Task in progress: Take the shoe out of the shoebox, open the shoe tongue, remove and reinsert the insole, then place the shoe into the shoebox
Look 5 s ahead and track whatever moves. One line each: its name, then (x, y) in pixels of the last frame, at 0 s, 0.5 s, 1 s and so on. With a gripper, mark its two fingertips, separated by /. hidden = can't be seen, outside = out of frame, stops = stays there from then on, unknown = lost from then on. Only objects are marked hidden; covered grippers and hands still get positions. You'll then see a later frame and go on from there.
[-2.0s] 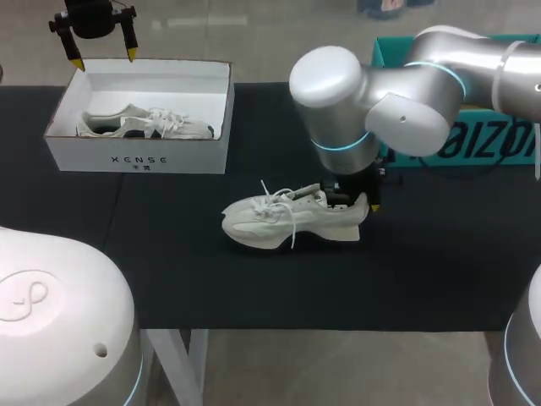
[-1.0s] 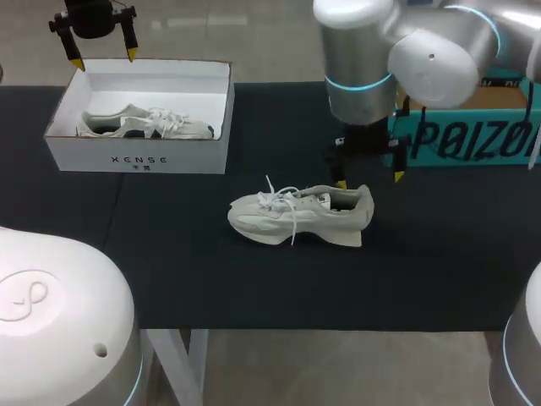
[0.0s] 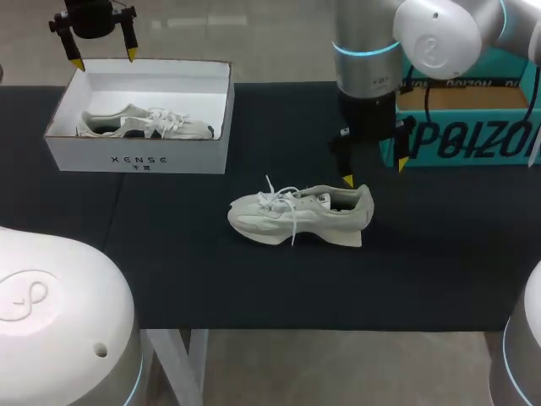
robot's right gripper: (353, 184)/(395, 171) (335, 171)/(372, 153) (347, 176)/(374, 153) (360, 186)/(374, 150) (377, 198)/(370, 158) (372, 200)/(373, 162) (377, 221)/(378, 185) (364, 230)/(364, 197) (351, 236)/(349, 204) (356, 234)/(351, 206) (358, 228)/(351, 202)

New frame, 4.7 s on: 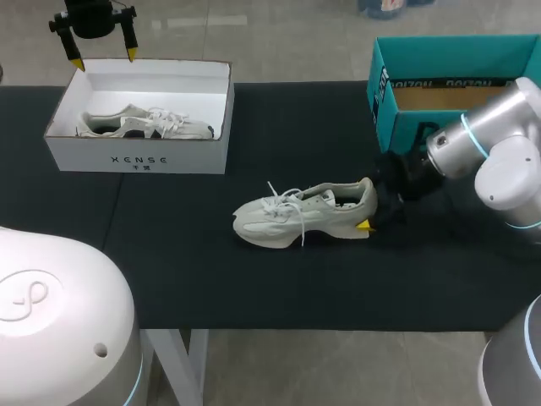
robot's left gripper: (128, 61)/(85, 69) (128, 61)/(85, 69) (128, 61)/(85, 69) (141, 66)/(105, 84) (143, 59)/(123, 82) (180, 70)/(181, 92) (174, 75)/(197, 96) (183, 86)/(212, 108) (227, 133)/(264, 150) (264, 160)/(302, 177) (265, 160)/(303, 177)

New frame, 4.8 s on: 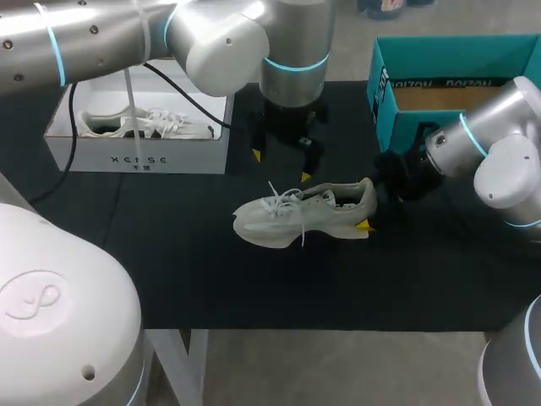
robot's left gripper: (265, 160)/(303, 177) (263, 159)/(302, 175) (281, 180)/(325, 183) (295, 190)/(337, 193) (295, 199)/(334, 204) (288, 190)/(313, 191) (306, 186)/(307, 186) (259, 187)/(260, 187) (238, 207)/(252, 206) (229, 173)/(272, 177) (244, 164)/(278, 175)

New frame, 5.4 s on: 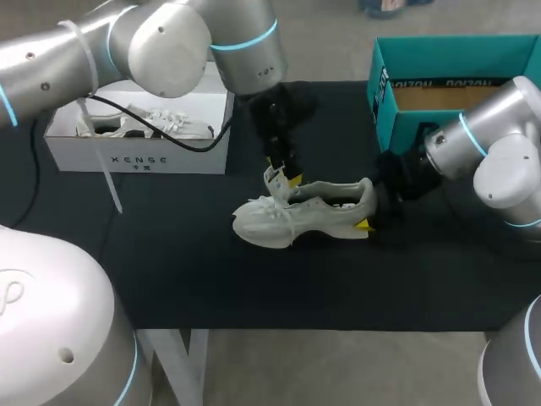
robot's left gripper: (279, 169)/(294, 185) (304, 181)/(304, 182) (315, 171)/(315, 171) (324, 187)/(324, 187) (337, 198)/(337, 198) (331, 217)/(331, 217) (319, 225)/(319, 225) (320, 216)/(317, 232) (314, 215)/(312, 229) (312, 216)/(312, 224) (312, 218)/(312, 219)

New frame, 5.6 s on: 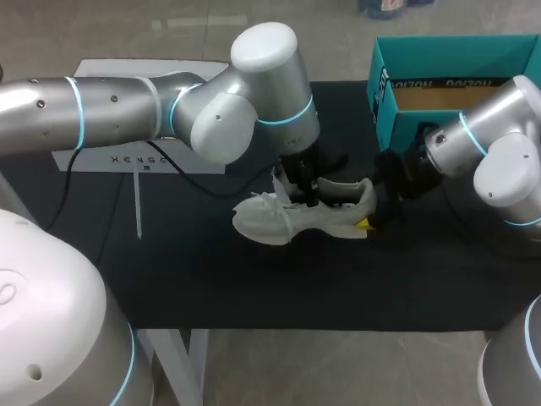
blue and black insole: (306, 216) (306, 216) (306, 217) (306, 217) (306, 215) (306, 214) (306, 212) (306, 213) (306, 210) (310, 200) (316, 186)
robot's left gripper: (316, 208)/(316, 208) (316, 222)/(316, 228) (319, 217)/(319, 227) (319, 213)/(317, 228) (315, 213)/(315, 226) (314, 214)/(315, 222) (318, 210)/(319, 211) (321, 195)/(321, 196) (323, 203)/(323, 203) (315, 179)/(315, 180) (315, 163)/(316, 163)

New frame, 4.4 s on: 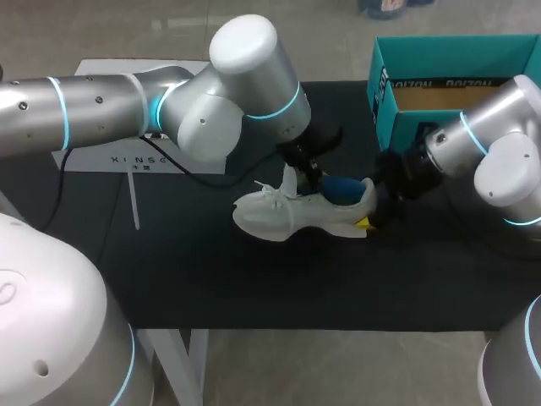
blue and black insole: (309, 203) (315, 188) (323, 175) (350, 148) (357, 121) (366, 122) (391, 134) (415, 147) (406, 156) (388, 165) (365, 181)
robot's left gripper: (318, 181)/(318, 182) (315, 166)/(315, 166) (321, 159)/(321, 160) (350, 141)/(350, 141) (353, 100)/(353, 100) (351, 100)/(351, 100) (393, 105)/(393, 105) (415, 128)/(415, 128) (393, 147)/(393, 147) (373, 154)/(373, 154) (343, 163)/(343, 163)

